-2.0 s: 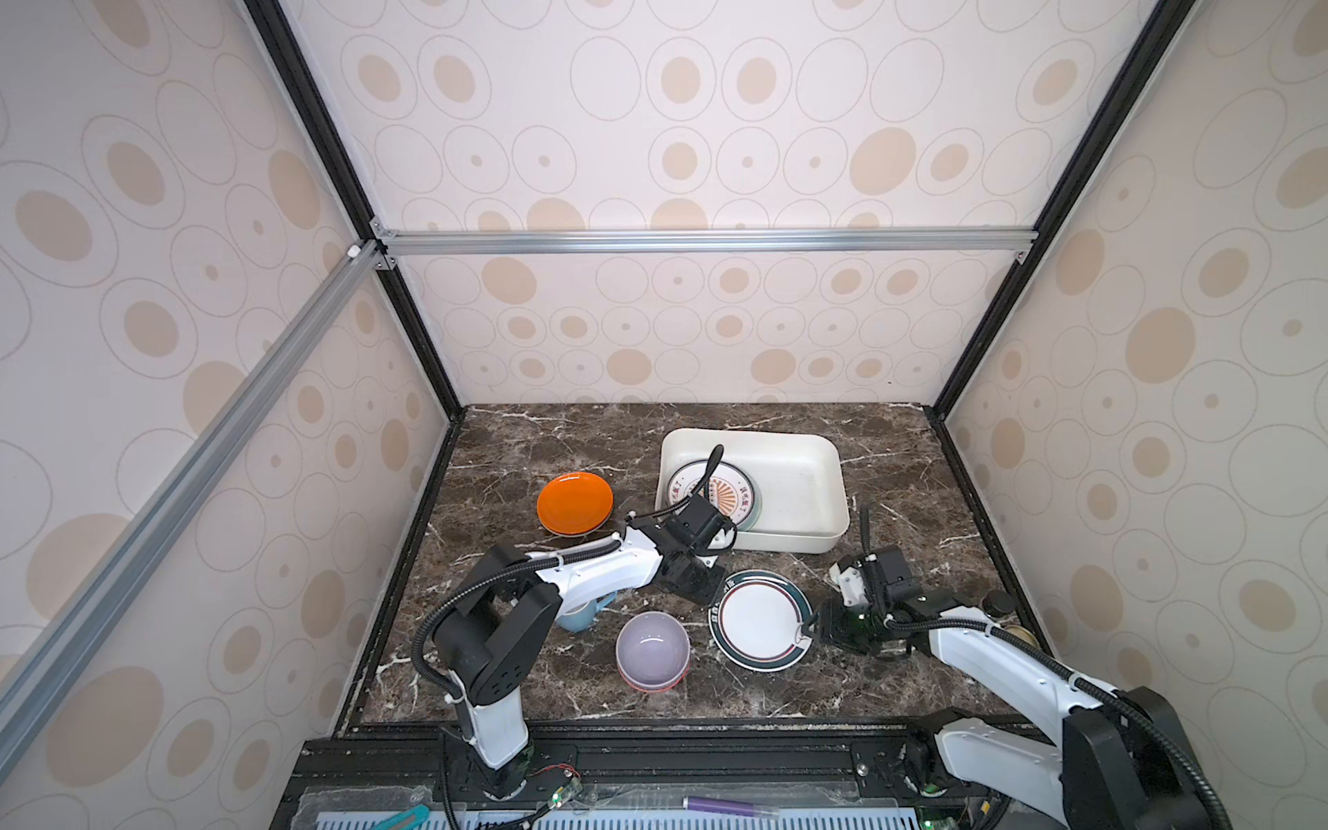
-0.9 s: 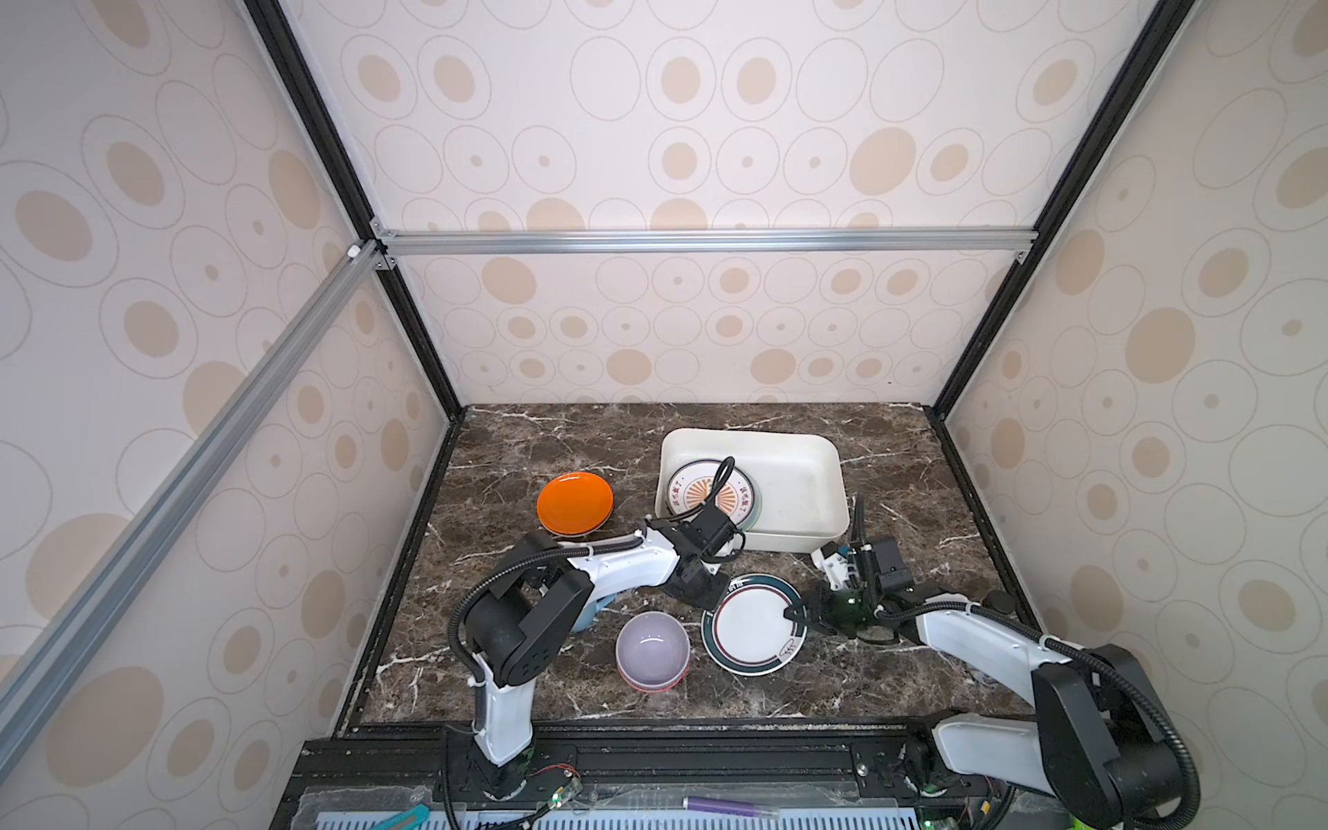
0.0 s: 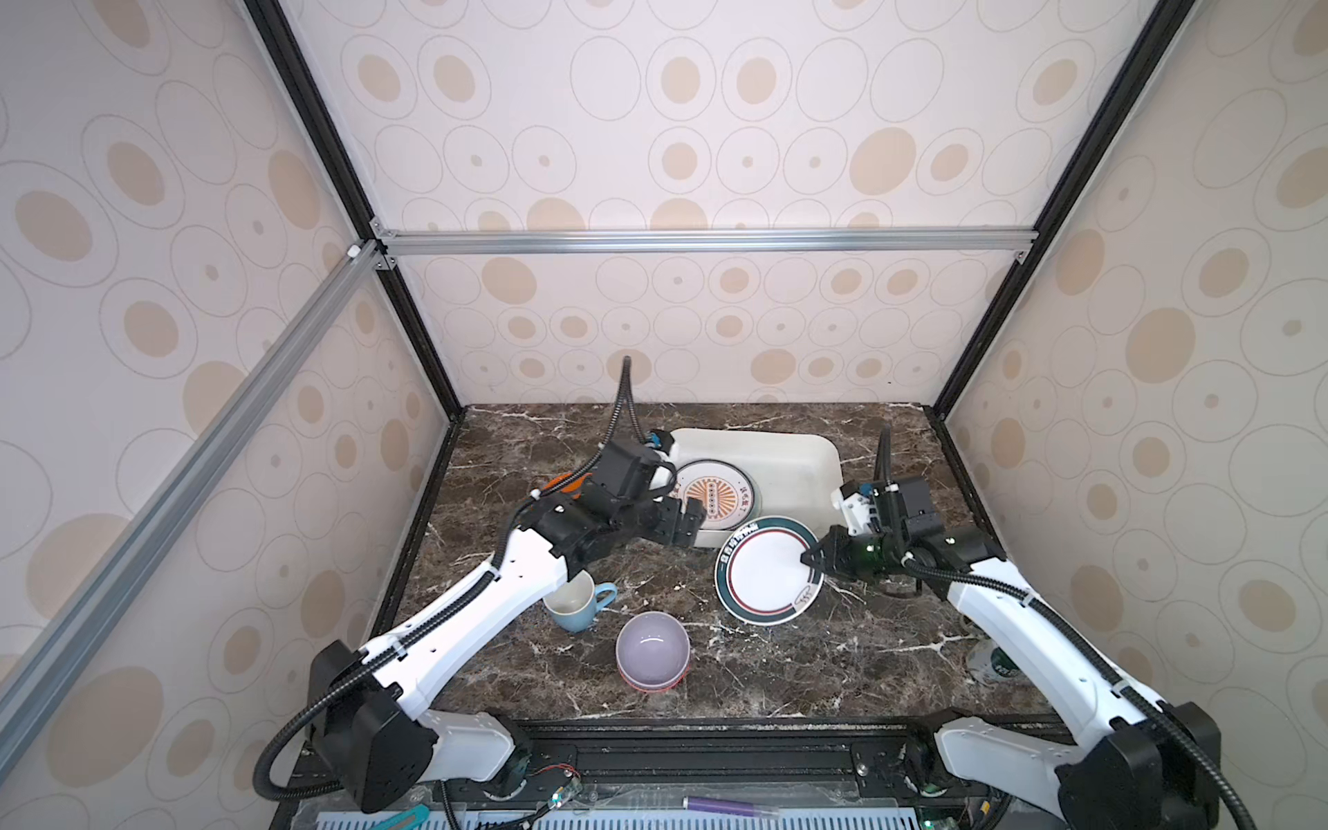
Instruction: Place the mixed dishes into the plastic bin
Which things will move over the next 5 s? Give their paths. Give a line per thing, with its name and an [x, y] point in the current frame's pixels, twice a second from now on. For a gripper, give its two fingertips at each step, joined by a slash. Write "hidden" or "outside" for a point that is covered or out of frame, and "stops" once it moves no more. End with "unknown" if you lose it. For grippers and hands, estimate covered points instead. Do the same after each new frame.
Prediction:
white plate with green rim: [768, 571] [733, 501] [721, 489] [715, 491] [709, 494] stops
robot's left gripper: [647, 498]/[699, 513] [594, 518]/[645, 524] [586, 516]/[635, 519] [586, 518]/[633, 521] [587, 520]/[634, 522] [587, 521]/[634, 522] [600, 530]/[644, 533] [587, 583]/[634, 589] [562, 604]/[614, 605] stops
robot's right gripper: [802, 559]/[804, 560] [762, 484]/[764, 485] [738, 475]/[740, 476] [729, 480]/[743, 487] [729, 486]/[752, 492] [719, 498]/[750, 499] [744, 507]/[776, 507] [708, 607]/[736, 598] [677, 635]/[701, 623] [674, 632]/[684, 627] [679, 628]/[682, 626]

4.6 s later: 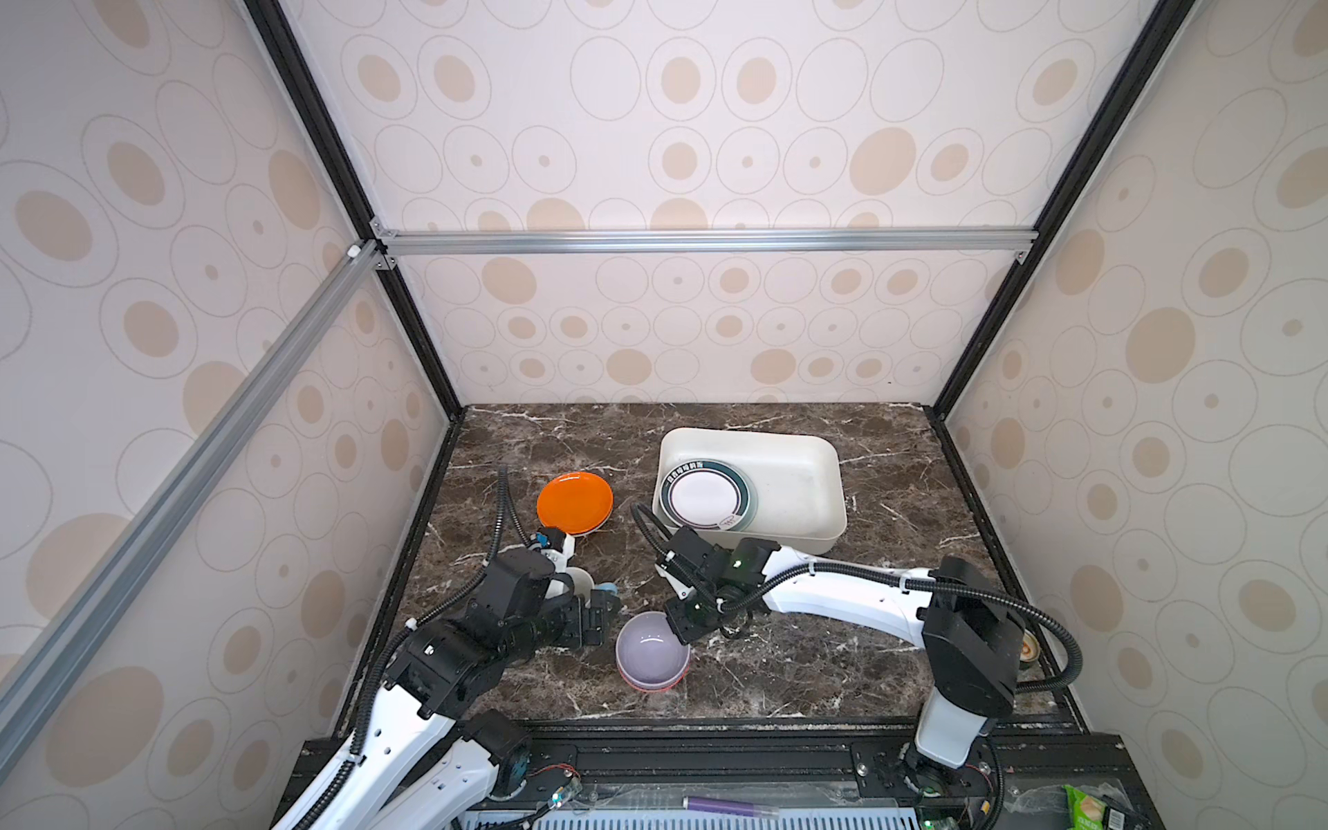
purple bowl: [652, 649] [653, 629] [684, 577] [759, 480] [796, 457] stops
robot's left gripper: [564, 601]/[617, 603] [563, 597]/[617, 601] [565, 577]/[621, 582] [621, 513]/[674, 522] [657, 500]/[705, 511] [661, 503]/[708, 514] [637, 517]/[687, 529] [574, 537]/[631, 549] [548, 566]/[607, 578] [543, 575]/[603, 588] [546, 577]/[604, 590]
robot's right gripper: [675, 631]/[681, 628] [678, 624]/[681, 623] [700, 568]/[703, 567] [792, 477]/[796, 477] [818, 458]/[821, 459] [816, 458]/[829, 461] [814, 455]/[832, 460] [727, 582]/[748, 579] [681, 627]/[703, 620] [665, 641]/[685, 634] [676, 632]/[680, 630]

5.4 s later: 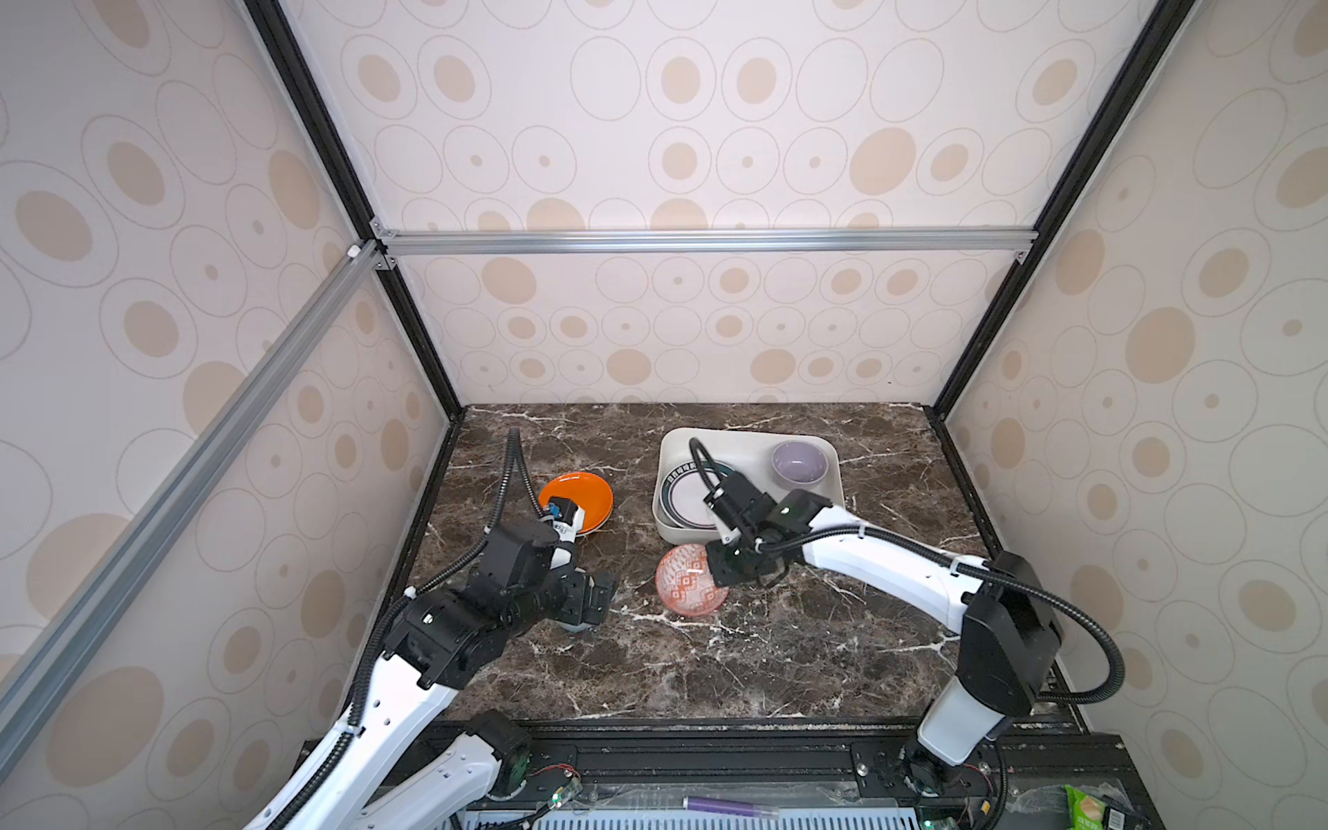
red patterned bowl: [691, 579] [778, 454] [801, 450] stops
robot's left gripper: [559, 567]/[617, 580] [625, 530]/[675, 542] [657, 507]/[704, 519] [659, 507]/[706, 519] [654, 508]/[702, 521] [651, 509]/[699, 522] [652, 511]/[699, 524] [652, 511]/[698, 524] [652, 512]/[698, 524] [652, 512]/[698, 524] [606, 519]/[659, 532]
robot's right gripper: [716, 575]/[720, 574] [798, 459]/[802, 460] [819, 455]/[823, 456] [809, 452]/[822, 455] [816, 458]/[829, 461] [819, 462]/[824, 464] [820, 463]/[830, 466] [824, 459]/[826, 460] [823, 460]/[825, 460] [818, 462]/[826, 464] [820, 446]/[846, 454]

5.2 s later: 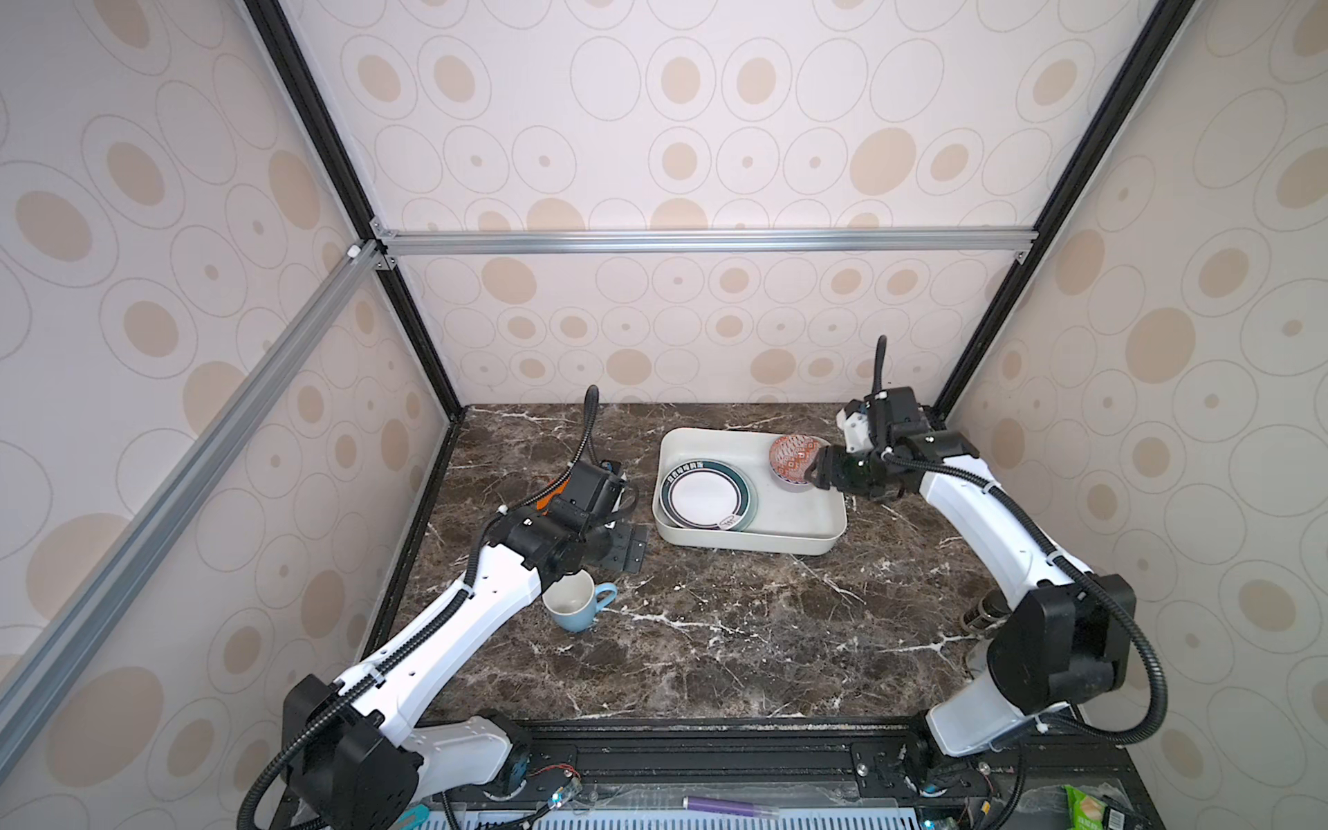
light blue mug: [577, 600] [577, 600] [577, 600] [577, 600] [571, 612] [591, 584] [612, 556] [674, 533] [745, 513] [782, 508] [799, 511]
robot's left gripper: [586, 533]/[640, 545] [566, 571]/[616, 580] [559, 598]/[605, 606] [566, 606]/[610, 615] [584, 609]/[597, 612] [589, 611]/[592, 612] [616, 565]/[619, 566] [720, 513]/[723, 514] [778, 513]/[781, 515] [799, 523]/[802, 525] [815, 515]/[829, 522]
robot's right gripper: [804, 475]/[833, 482] [760, 563]/[787, 561] [762, 569]/[789, 567] [764, 574]/[790, 570] [764, 574]/[791, 570] [761, 576]/[794, 572] [768, 572]/[815, 566] [809, 572]/[864, 569] [849, 584]/[910, 586] stops

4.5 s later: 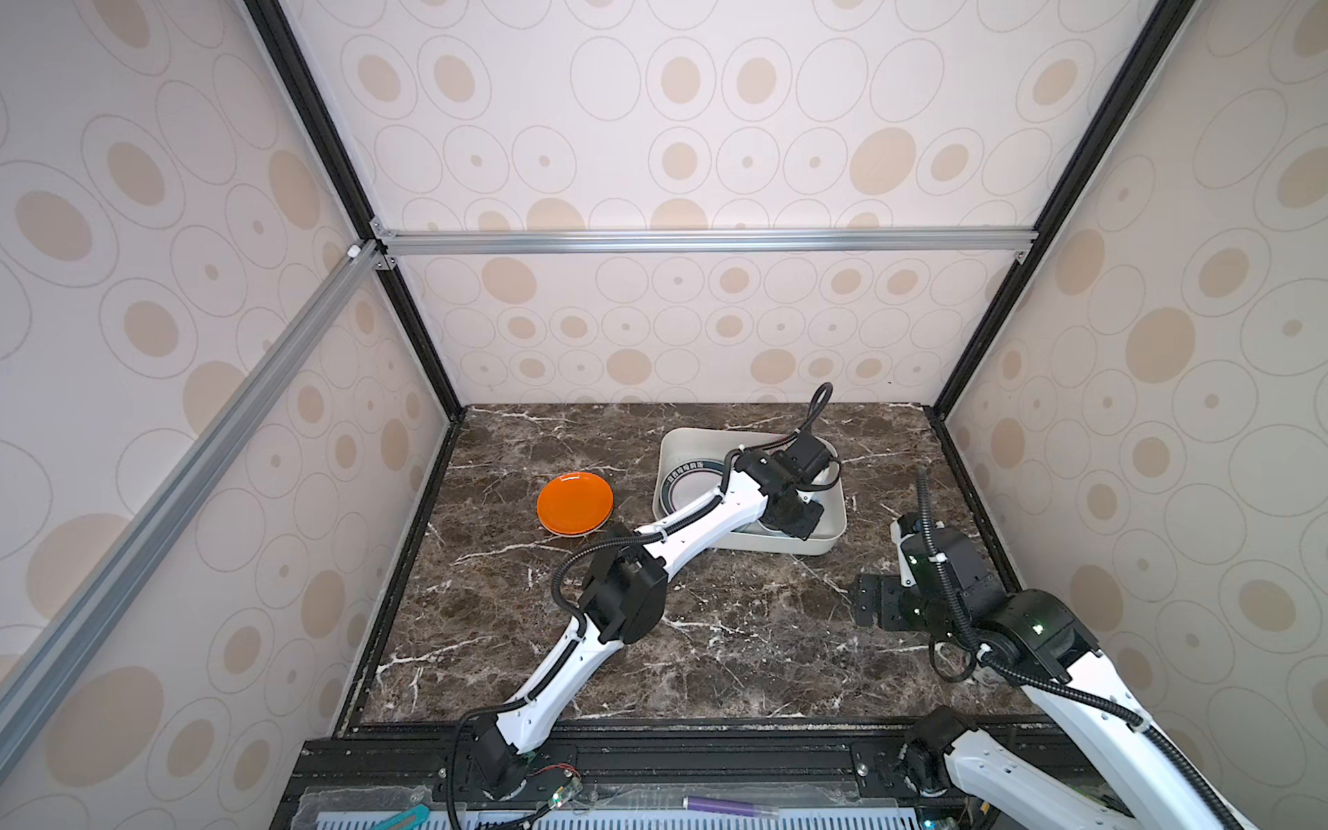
light blue mug: [782, 508] [799, 511] [807, 513] [809, 513] [809, 513] [809, 513] [809, 513] [809, 513] [809, 513] hidden [809, 513]
orange plate: [575, 502] [575, 502] [575, 502] [575, 502] [575, 502] [575, 502] [581, 500] [579, 500] [579, 493] [629, 472] [695, 485]
robot's left gripper: [799, 523]/[802, 525] [815, 515]/[829, 522] [790, 485]/[816, 499] [572, 472]/[612, 468] [521, 503]/[555, 486] [534, 520]/[559, 504] [545, 516]/[551, 513] [543, 508]/[545, 507] [540, 500]/[542, 499] [572, 464]/[574, 463] [660, 475]/[662, 475]
robot's right gripper: [851, 590]/[913, 592] [851, 590]/[913, 592] [849, 591]/[911, 593] [805, 591]/[861, 588] [691, 601]/[739, 584] [674, 587]/[721, 570] [684, 577]/[731, 562] [684, 577]/[732, 563] [692, 579]/[740, 564] [709, 575]/[758, 561] [749, 576]/[802, 563]

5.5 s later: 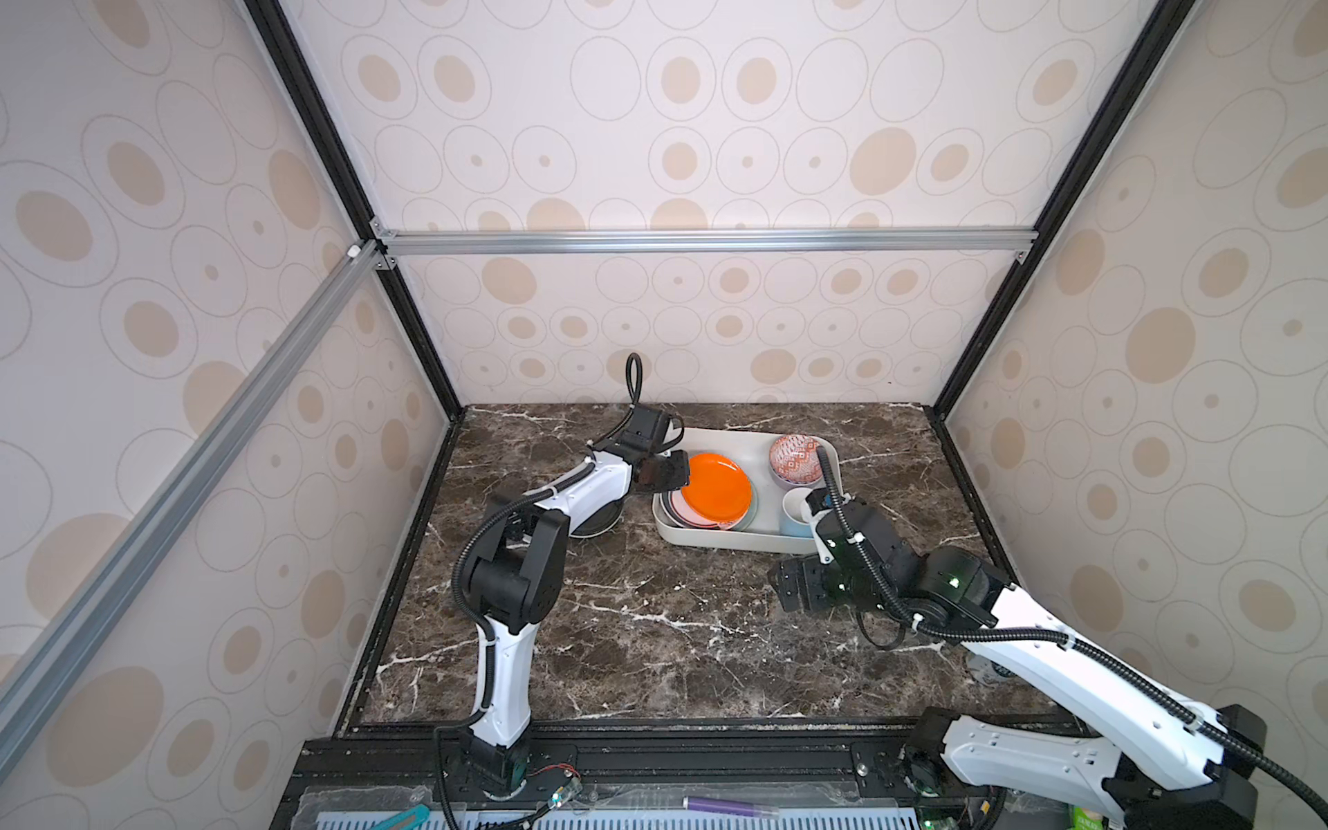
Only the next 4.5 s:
robot's left gripper: [683, 477]/[684, 477] [672, 480]/[691, 477] [644, 457]/[670, 453] [535, 514]/[583, 499] [506, 549]/[556, 530] [484, 554]/[532, 529] [495, 552]/[539, 528] [517, 507]/[548, 491] [552, 521]/[580, 511] [561, 514]/[568, 511]
robot's right gripper: [771, 576]/[827, 564] [777, 574]/[833, 564] [764, 580]/[819, 569] [697, 604]/[748, 584] [644, 618]/[691, 592] [619, 604]/[663, 579] [616, 588]/[660, 566] [625, 586]/[668, 566] [680, 580]/[725, 561] [711, 579]/[759, 563]

